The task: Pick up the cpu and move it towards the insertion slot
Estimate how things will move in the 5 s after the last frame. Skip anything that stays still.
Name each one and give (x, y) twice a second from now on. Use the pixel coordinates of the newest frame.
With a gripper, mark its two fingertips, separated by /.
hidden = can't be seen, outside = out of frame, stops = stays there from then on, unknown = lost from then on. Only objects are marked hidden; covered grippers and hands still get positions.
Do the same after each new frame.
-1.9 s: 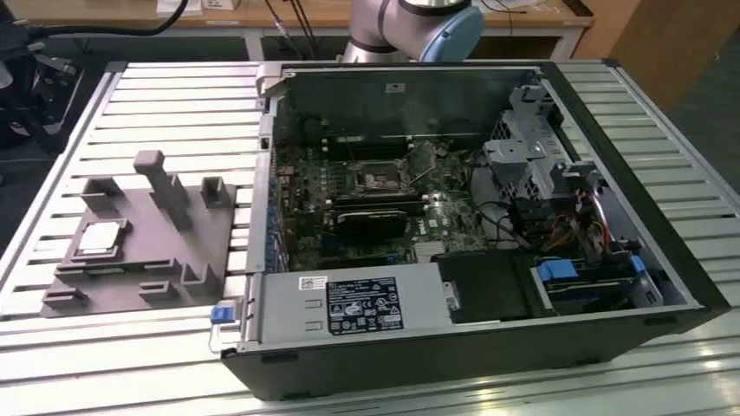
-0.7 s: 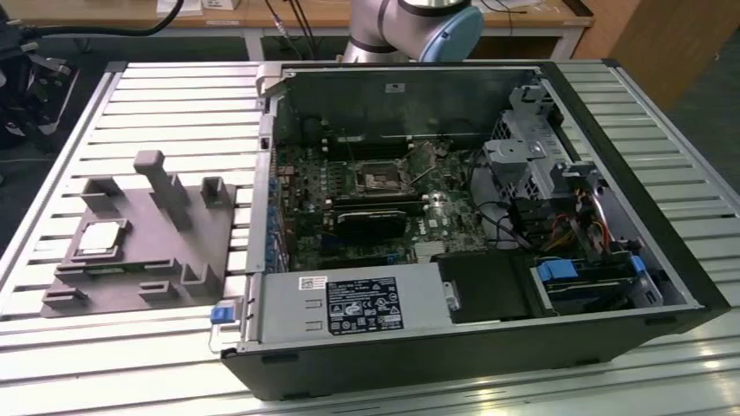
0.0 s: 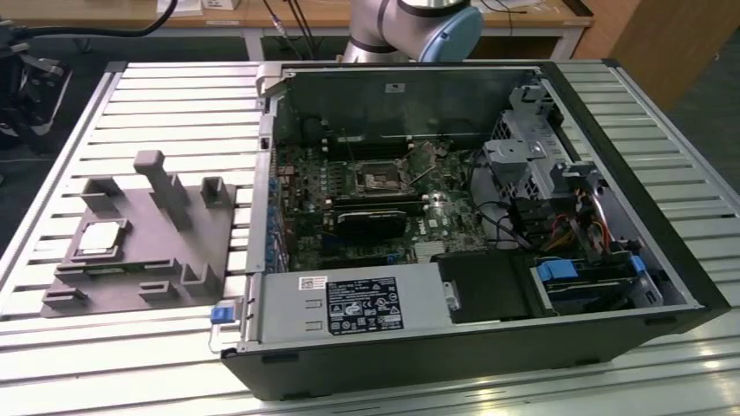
gripper: (51, 162)/(50, 162) (48, 162)/(48, 162) (45, 163)/(45, 163) (45, 164)/(44, 164) (45, 166)/(44, 166) (48, 167)/(42, 167) (58, 168)/(31, 170) (68, 170)/(19, 173) (76, 174)/(14, 178) (78, 178)/(17, 182) (80, 181)/(20, 185)

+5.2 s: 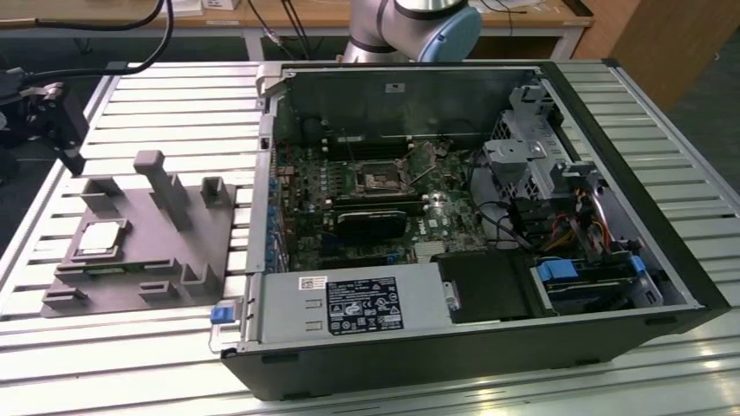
gripper: (80, 182)/(21, 186) (82, 184)/(23, 188) (84, 186)/(25, 190) (85, 188)/(26, 193) (86, 190)/(28, 195) (88, 193)/(30, 198) (90, 196)/(32, 201) (91, 199)/(35, 203) (93, 201)/(37, 206) (95, 203)/(39, 208) (96, 206)/(41, 210)

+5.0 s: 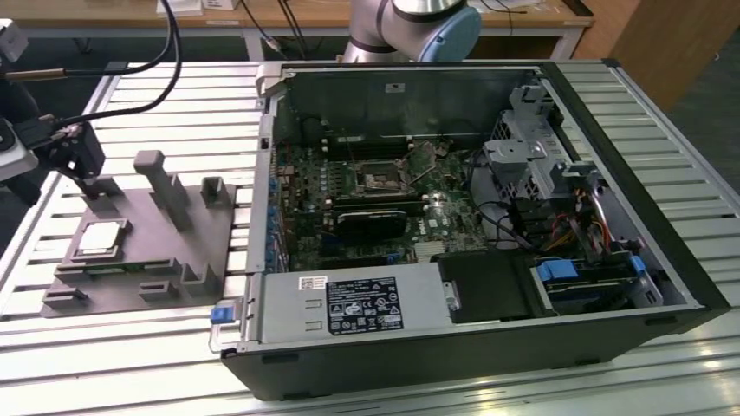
gripper: (96, 206)/(41, 210) (98, 208)/(43, 212) (100, 210)/(46, 215) (102, 212)/(48, 217) (104, 215)/(50, 220) (106, 219)/(54, 223) (109, 221)/(57, 226) (111, 224)/(60, 229) (114, 227)/(63, 232) stops

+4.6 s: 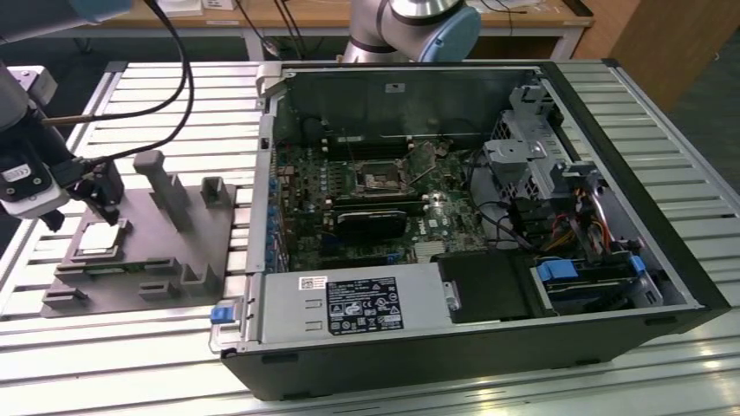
gripper: (115, 229)/(65, 234) (117, 231)/(66, 235) (117, 231)/(67, 236) (119, 233)/(69, 238) (120, 235)/(71, 240) (121, 236)/(72, 241) (122, 238)/(74, 242) stops

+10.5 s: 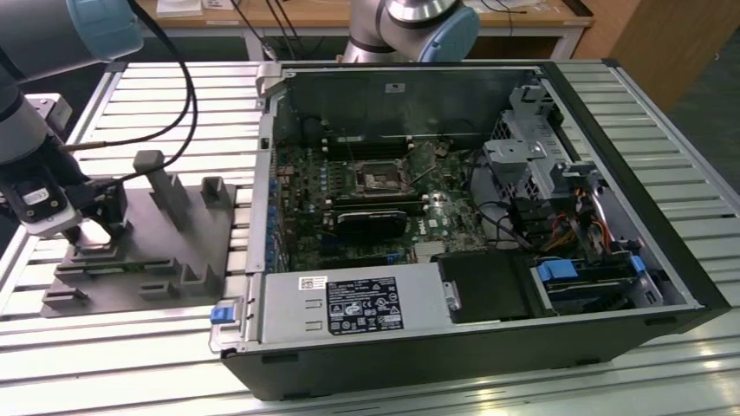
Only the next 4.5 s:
square silver CPU: (95, 232) (93, 231) (92, 229) (90, 228) (89, 226) (87, 225) (86, 222) (84, 220) stops
gripper: (118, 243)/(83, 246) (117, 242)/(82, 245) (116, 240)/(81, 243) (115, 239)/(80, 242) (114, 238)/(79, 241) (113, 237)/(78, 240) (112, 236)/(76, 239) (111, 234)/(74, 237) stops

